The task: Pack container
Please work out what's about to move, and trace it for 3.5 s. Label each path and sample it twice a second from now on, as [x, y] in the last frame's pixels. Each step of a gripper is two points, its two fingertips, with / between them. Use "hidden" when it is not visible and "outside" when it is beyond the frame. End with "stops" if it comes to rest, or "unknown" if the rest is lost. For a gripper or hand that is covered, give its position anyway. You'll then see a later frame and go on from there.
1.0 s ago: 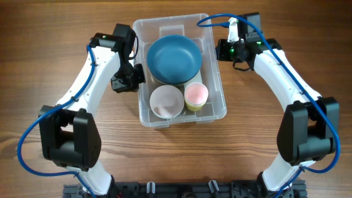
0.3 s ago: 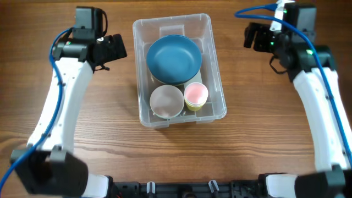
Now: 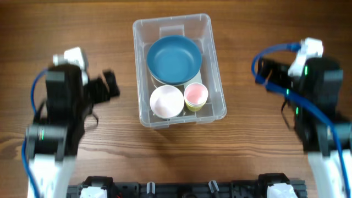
robot's left gripper: [81, 80]/[113, 72] [77, 120]/[107, 112] [78, 124]/[108, 115] [78, 124]/[108, 115] [78, 124]/[108, 115] [78, 128]/[108, 119] [92, 103]/[121, 103] [95, 106]/[123, 105]
robot's right gripper: [261, 58]/[293, 65] [257, 95]/[287, 101] [262, 105]/[292, 110] [257, 97]/[288, 97] [246, 103]/[276, 99] stops

